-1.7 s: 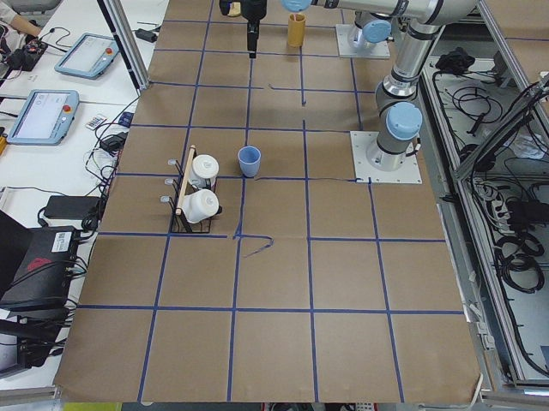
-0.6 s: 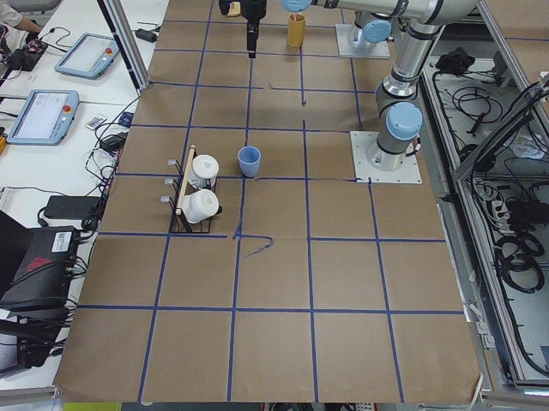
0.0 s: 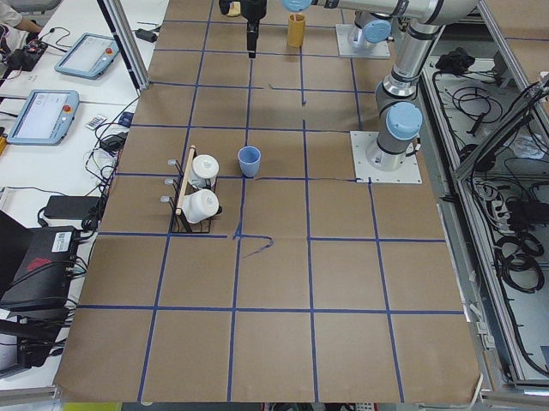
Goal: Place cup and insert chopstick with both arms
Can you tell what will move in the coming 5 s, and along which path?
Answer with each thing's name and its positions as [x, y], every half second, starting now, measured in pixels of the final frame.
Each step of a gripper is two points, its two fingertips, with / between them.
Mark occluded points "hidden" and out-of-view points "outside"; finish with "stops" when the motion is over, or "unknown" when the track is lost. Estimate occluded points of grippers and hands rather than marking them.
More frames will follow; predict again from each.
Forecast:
light blue cup: [249, 162] [249, 162] [249, 162] [249, 162] [249, 162] [249, 162] [249, 162] [250, 161] [250, 154] [250, 126] [250, 94]
robot's left gripper: [253, 59]/[254, 41] [253, 59]/[254, 41] [251, 67]/[254, 49] [250, 114]/[249, 94] [255, 156]/[253, 136] [256, 170]/[254, 150] [254, 176]/[252, 158] [254, 173]/[253, 166] [253, 161]/[253, 160] [255, 126]/[255, 126] [256, 94]/[255, 93]
robot's right gripper: outside outside outside outside [280, 7]/outside [285, 16]/[298, 9] [288, 18]/[297, 13] [290, 20]/[297, 16] [292, 19]/[295, 17] [291, 18]/[293, 16] [284, 9]/[287, 8]

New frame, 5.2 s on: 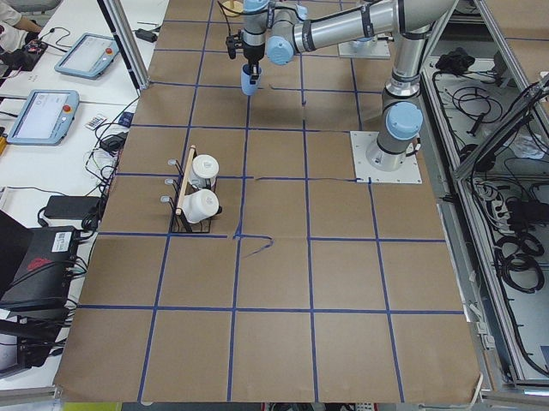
robot's left gripper: [252, 85]/[252, 84] [247, 76]/[247, 76] [249, 78]/[249, 77] [250, 79]/[250, 78] [250, 82]/[250, 81] [247, 82]/[247, 78] [240, 76]/[239, 63] [244, 62]/[243, 47] [246, 61]/[245, 46] [251, 66]/[251, 51] [254, 66]/[254, 50]
robot's right gripper: [283, 5]/[286, 4] outside outside outside outside outside outside [300, 1]/outside [307, 5]/outside [311, 3]/outside [314, 3]/outside

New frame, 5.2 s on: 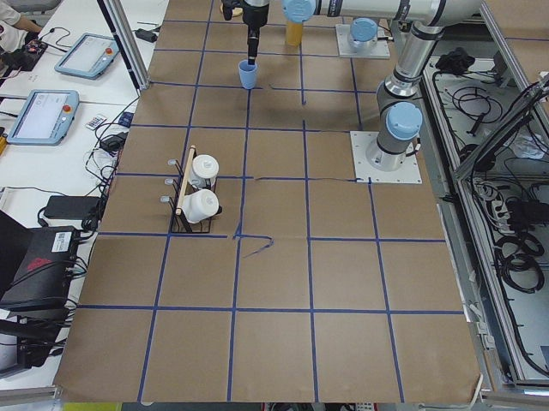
robot's right gripper: [314, 3]/outside [314, 1]/outside [313, 1]/[313, 0] outside outside outside outside outside [243, 7]/[245, 8] [247, 21]/[249, 21] [248, 25]/[254, 25]

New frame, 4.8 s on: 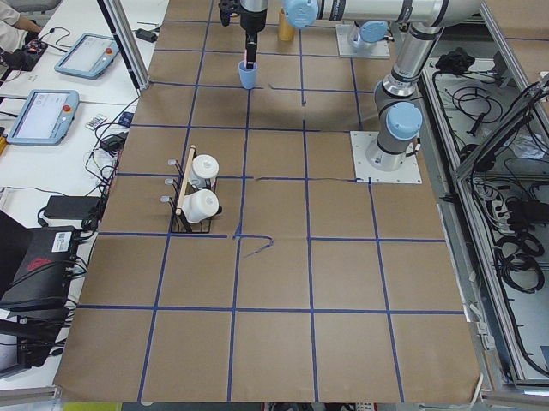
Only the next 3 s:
robot's right gripper: [249, 24]/[251, 24] [242, 22]/[259, 22] [244, 9]/[265, 8] outside outside outside outside

